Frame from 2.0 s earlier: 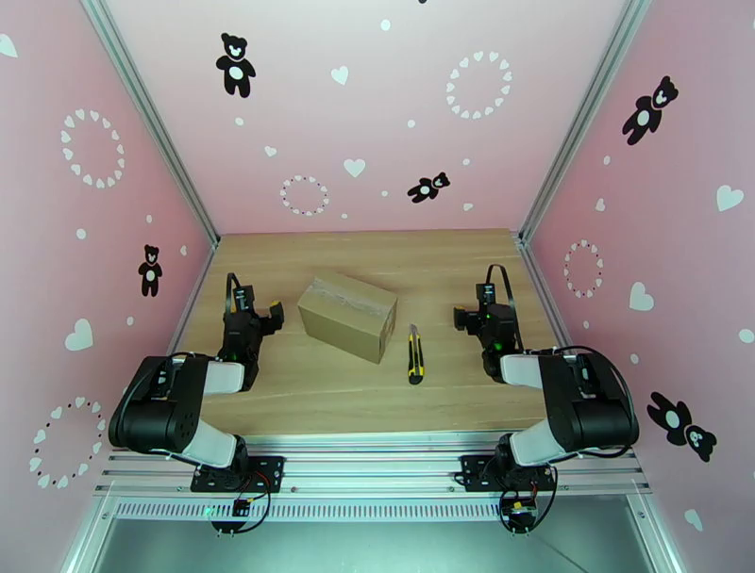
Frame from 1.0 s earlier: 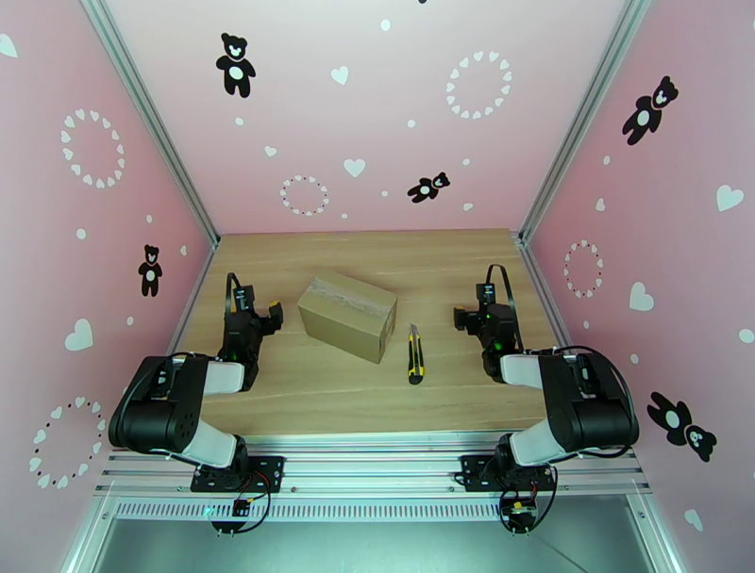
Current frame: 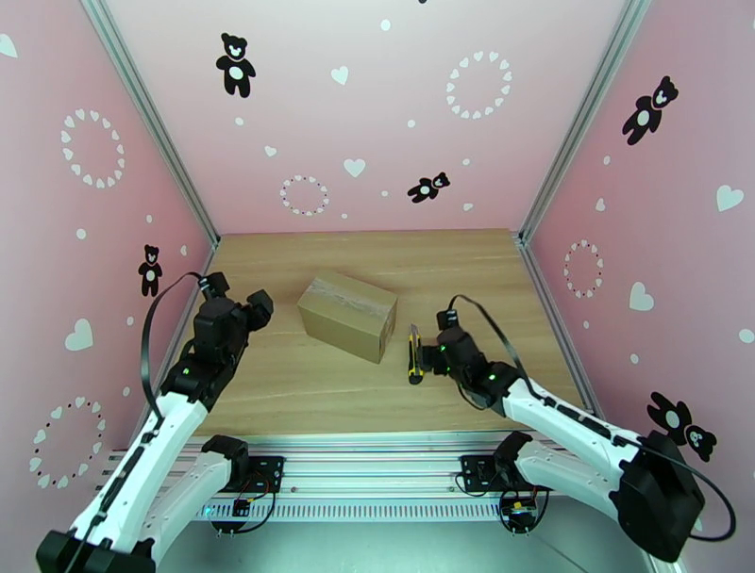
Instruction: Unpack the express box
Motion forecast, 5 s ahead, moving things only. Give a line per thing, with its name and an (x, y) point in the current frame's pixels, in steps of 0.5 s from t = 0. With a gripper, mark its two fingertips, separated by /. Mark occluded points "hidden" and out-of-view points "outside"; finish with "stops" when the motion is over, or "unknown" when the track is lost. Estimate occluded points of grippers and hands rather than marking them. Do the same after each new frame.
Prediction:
yellow and black utility knife: (415, 355) (415, 355) (415, 355) (415, 355) (415, 355) (418, 356) (420, 337) (421, 304) (415, 289) (404, 286) (395, 283)
left gripper: (265, 304)/(260, 324) (272, 309)/(265, 329) (275, 309)/(268, 329) (275, 307)/(268, 327) (275, 307)/(268, 327) (275, 308)/(268, 328) (290, 299)/(281, 320) (315, 282)/(302, 305) (341, 272)/(326, 295) (366, 267)/(353, 287) (386, 263)/(374, 280)
right gripper: (420, 355)/(434, 363) (409, 367)/(428, 370) (405, 367)/(425, 369) (406, 368)/(424, 368) (408, 368)/(422, 368) (413, 369)/(425, 368) (417, 352)/(429, 350) (420, 323)/(432, 320) (415, 309)/(427, 305) (405, 305)/(416, 301) (397, 302)/(408, 297)

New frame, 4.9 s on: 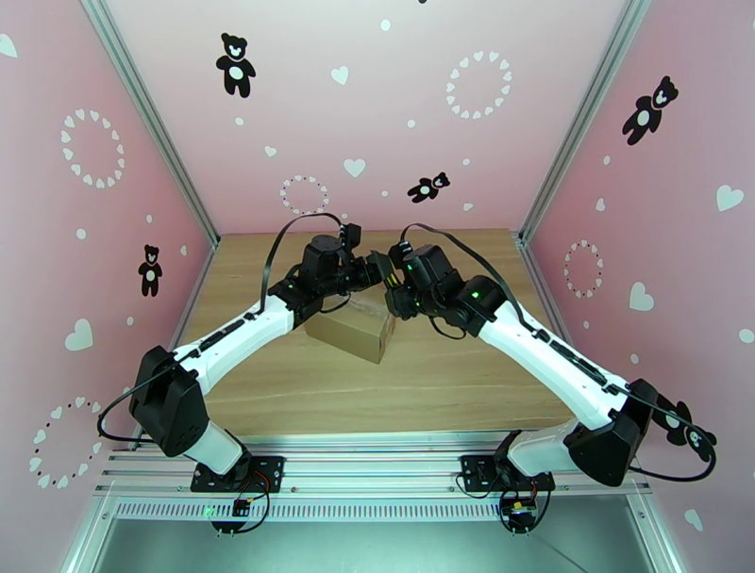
yellow and black utility knife: (395, 283) (394, 281) (393, 279) (392, 279) (385, 274) (386, 274) (388, 274) (402, 275) (413, 278) (416, 272) (411, 267)
left gripper: (386, 263)/(374, 281) (385, 263)/(375, 279) (385, 263)/(376, 278) (382, 264)/(374, 279) (375, 261)/(367, 277) (376, 261)/(368, 277) (377, 260)/(368, 278) (375, 261)/(361, 284) (347, 279)/(329, 306) (328, 307)/(316, 325) (317, 323)/(308, 336)
right gripper: (398, 302)/(408, 297) (397, 301)/(408, 296) (397, 300)/(407, 294) (396, 301)/(407, 295) (394, 296)/(403, 289) (394, 296)/(403, 289) (395, 296)/(405, 289) (404, 296)/(415, 291) (414, 298)/(426, 293) (416, 290)/(427, 286) (409, 285)/(420, 281)

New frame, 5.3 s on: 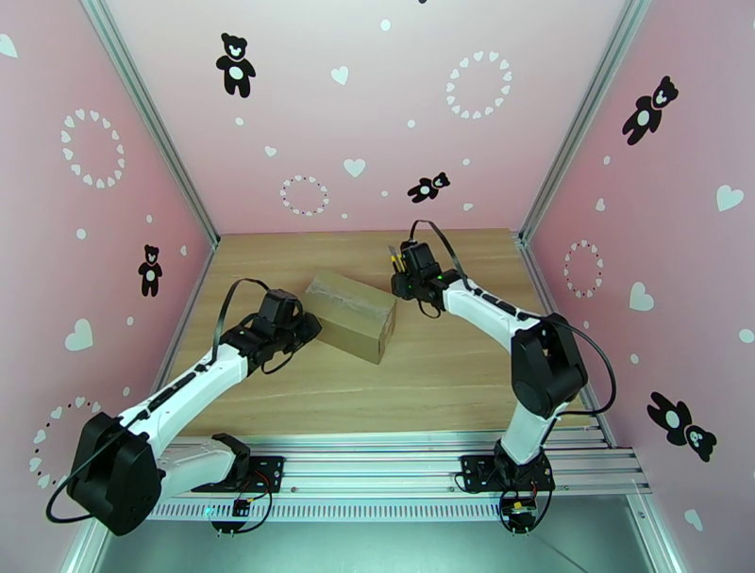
yellow and black utility knife: (400, 266) (399, 277) (416, 285) (429, 294) (435, 305) (426, 323) (418, 342) (412, 346) stops
left gripper: (317, 322)/(308, 336) (315, 320)/(306, 335) (309, 292)/(298, 315) (309, 254)/(295, 287) (314, 220)/(297, 263) (324, 237)/(304, 275) (333, 268)/(309, 296) (334, 273)/(310, 300) stops
right gripper: (399, 284)/(409, 281) (398, 295)/(409, 292) (414, 304)/(426, 300) (428, 314)/(440, 310) (434, 325)/(446, 321) (427, 343)/(438, 338) (420, 364)/(432, 358) (416, 368)/(428, 362) stops

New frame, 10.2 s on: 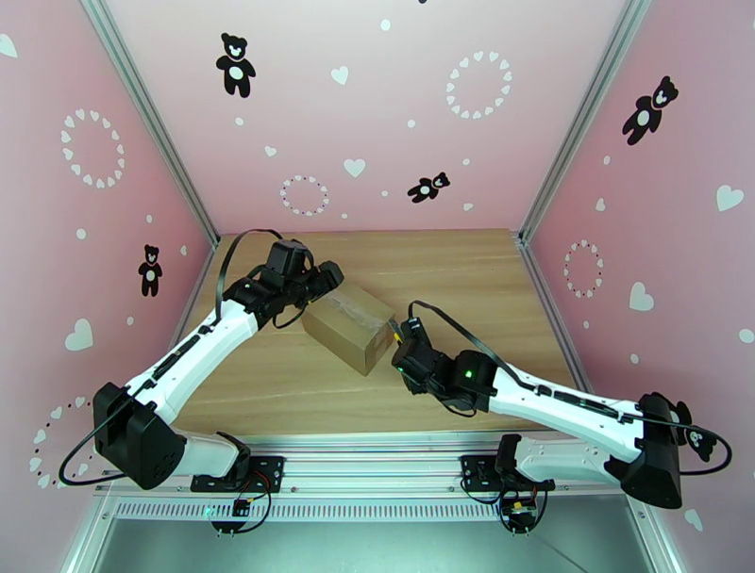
left gripper: (334, 275)/(310, 302) (334, 275)/(310, 302) (334, 275)/(310, 302) (334, 275)/(310, 302) (334, 275)/(310, 302) (335, 275)/(311, 302) (337, 275)/(313, 302) (337, 275)/(314, 302) (338, 276)/(315, 303) (334, 270)/(311, 296) (321, 255)/(299, 278)

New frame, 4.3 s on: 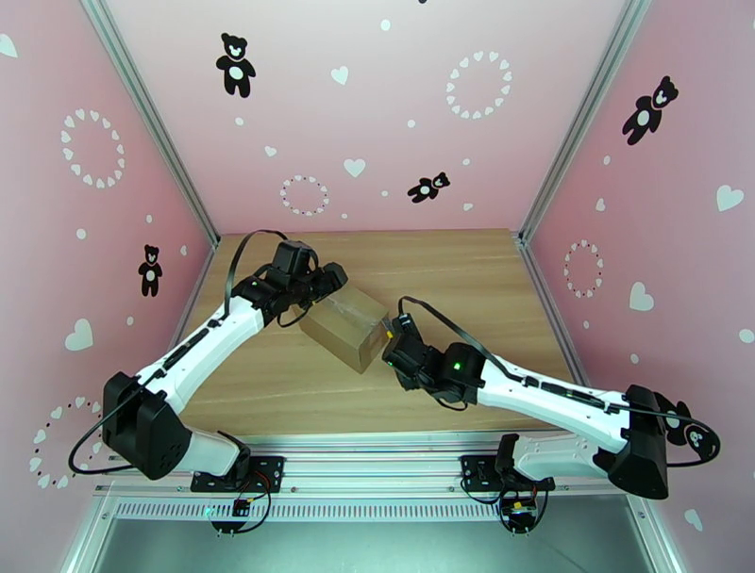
left gripper: (339, 276)/(315, 303) (326, 261)/(304, 285) (318, 249)/(296, 271) (324, 251)/(302, 271) (326, 257)/(305, 277) (327, 257)/(306, 277) (330, 256)/(309, 276) (334, 256)/(313, 276) (337, 256)/(316, 276) stops

